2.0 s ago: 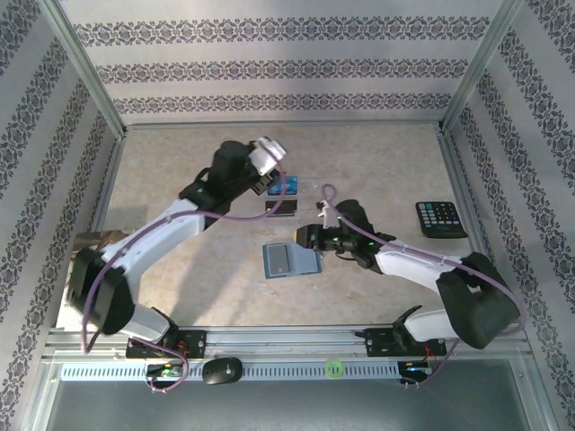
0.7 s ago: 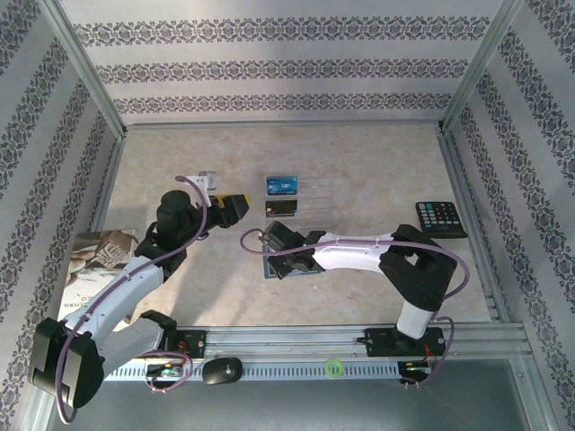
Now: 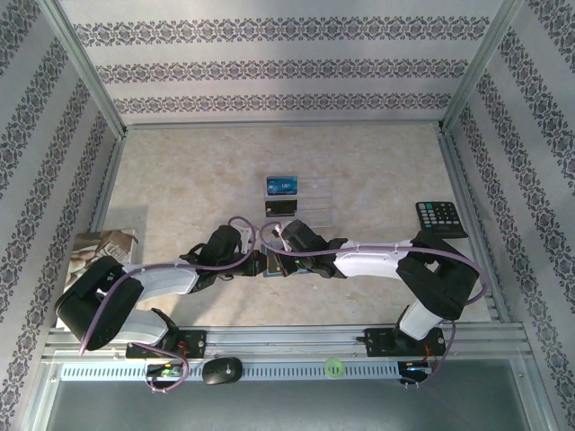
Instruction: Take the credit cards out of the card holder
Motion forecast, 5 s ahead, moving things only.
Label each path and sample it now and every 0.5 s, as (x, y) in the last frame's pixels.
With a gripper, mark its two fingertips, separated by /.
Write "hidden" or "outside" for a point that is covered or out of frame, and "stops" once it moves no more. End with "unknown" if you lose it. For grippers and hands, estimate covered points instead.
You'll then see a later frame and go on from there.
robot's right gripper: (279, 257)/(279, 257) (280, 258)/(280, 257) (298, 250)/(304, 249) (289, 245)/(293, 244) (300, 251)/(306, 251) (281, 251)/(286, 251) (286, 249)/(290, 250) (287, 253)/(290, 253) (286, 253)/(286, 253) (296, 253)/(296, 253) (285, 249)/(288, 250)

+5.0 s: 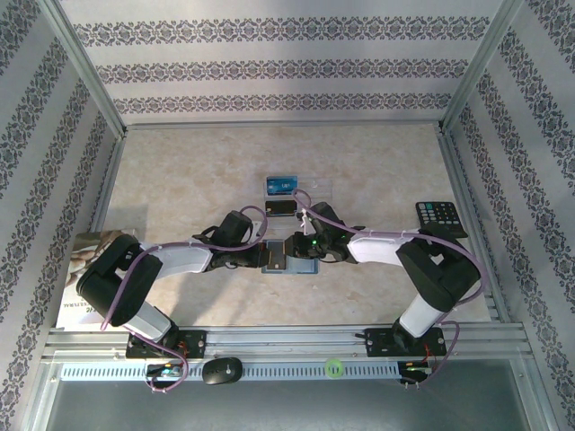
black credit card: (277, 256) (277, 256) (277, 256) (278, 255) (280, 255) (285, 254) (285, 256) (284, 256) (287, 256) (288, 255) (305, 237)
robot's left gripper: (268, 258)/(269, 259) (268, 258)/(269, 258) (269, 258)/(269, 258) (271, 258)/(271, 258) (271, 258)/(271, 258) (269, 260)/(270, 260) (268, 249)/(276, 249) (283, 258)/(284, 258) (282, 257)/(283, 257) (283, 258)/(283, 258) (282, 239)/(290, 240)
robot's right gripper: (285, 250)/(288, 250) (284, 252)/(287, 252) (285, 250)/(289, 251) (286, 251)/(286, 251) (291, 252)/(291, 252) (294, 251)/(297, 252) (295, 251)/(295, 251) (293, 251)/(293, 251) (296, 251)/(299, 252) (297, 251)/(297, 251) (314, 233)/(314, 233)

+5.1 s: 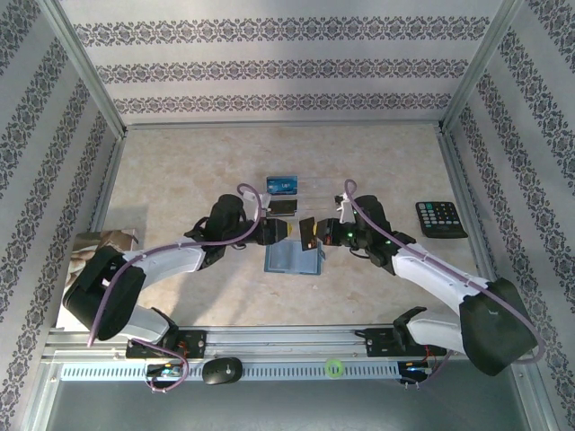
black credit card: (308, 233) (298, 216) (294, 214) (292, 213) (289, 208) (283, 193) (281, 200) (280, 203) stops
robot's left gripper: (284, 228)/(291, 229) (284, 219)/(289, 219) (283, 212)/(285, 213) (285, 213)/(285, 213) (286, 203)/(286, 203) (280, 196)/(280, 196) (280, 205)/(280, 205) (280, 209)/(280, 209) (280, 205)/(279, 206) (282, 205)/(282, 206) (284, 193)/(284, 198)
robot's right gripper: (315, 229)/(315, 229) (308, 211)/(308, 211) (303, 208)/(303, 208) (299, 210)/(300, 210) (318, 210)/(320, 211) (329, 218)/(330, 219) (335, 218)/(336, 219) stops

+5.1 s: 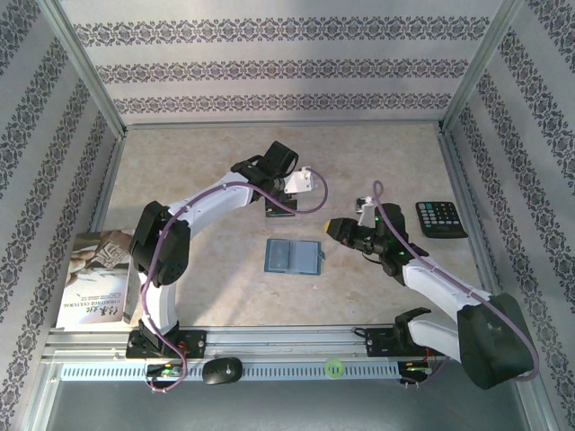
robot's left gripper: (284, 185)/(285, 191) (221, 175)/(253, 185) (216, 184)/(245, 184) (226, 199)/(246, 197) (253, 233)/(255, 233) (271, 255)/(271, 255) (273, 259)/(274, 259) (272, 261)/(273, 261) (285, 257)/(286, 257) (308, 268)/(308, 268) (290, 247)/(295, 249)
robot's right gripper: (325, 226)/(329, 228) (277, 251)/(287, 247) (272, 263)/(284, 253) (276, 259)/(281, 255) (284, 254)/(284, 254) (280, 257)/(280, 257) (279, 256)/(279, 256) (290, 254)/(299, 252) (307, 234)/(318, 234) (315, 232)/(326, 232) (308, 235)/(317, 236)

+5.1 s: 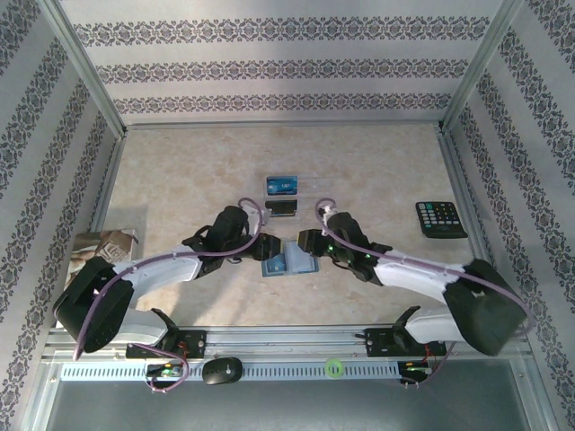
blue credit card: (276, 258) (276, 258) (277, 258) (279, 257) (282, 255) (282, 255) (281, 255) (282, 254) (284, 253) (292, 247) (292, 231)
robot's left gripper: (278, 245)/(283, 246) (263, 252)/(269, 253) (263, 255)/(267, 255) (265, 255)/(267, 255) (266, 255)/(267, 255) (263, 252)/(267, 252) (272, 254)/(273, 254) (272, 253)/(273, 253) (272, 253)/(273, 253) (272, 252)/(275, 253) (271, 228)/(280, 230)
robot's right gripper: (299, 237)/(307, 237) (281, 253)/(285, 253) (285, 253)/(290, 254) (284, 254)/(288, 254) (291, 251)/(291, 251) (293, 250)/(300, 252) (284, 247)/(291, 248) (286, 253)/(292, 253) (290, 252)/(290, 252) (300, 245)/(300, 245) (304, 226)/(305, 226)

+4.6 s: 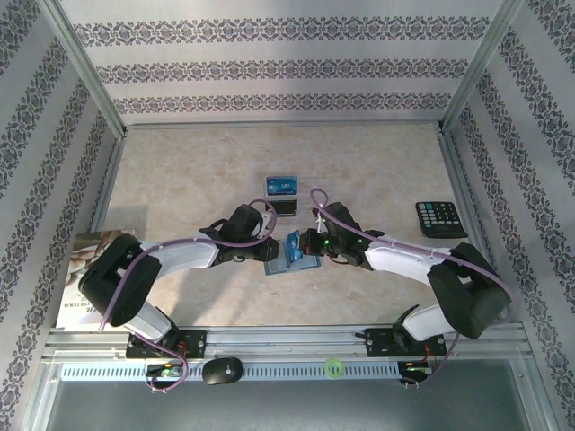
blue credit card: (294, 246) (291, 227) (286, 213) (285, 203) (287, 192) (288, 181) (285, 183) stops
robot's left gripper: (272, 250)/(277, 251) (270, 228)/(279, 229) (270, 212)/(276, 213) (273, 209)/(275, 209) (277, 206)/(277, 206) (286, 179)/(286, 180) (280, 177)/(280, 178) (286, 177)/(286, 177) (281, 183)/(281, 184) (282, 184)/(282, 185) (283, 172)/(284, 182)
robot's right gripper: (300, 243)/(301, 243) (303, 223)/(303, 223) (295, 211)/(295, 211) (289, 209)/(289, 209) (292, 208)/(292, 208) (313, 212)/(313, 212) (316, 216)/(316, 216) stops

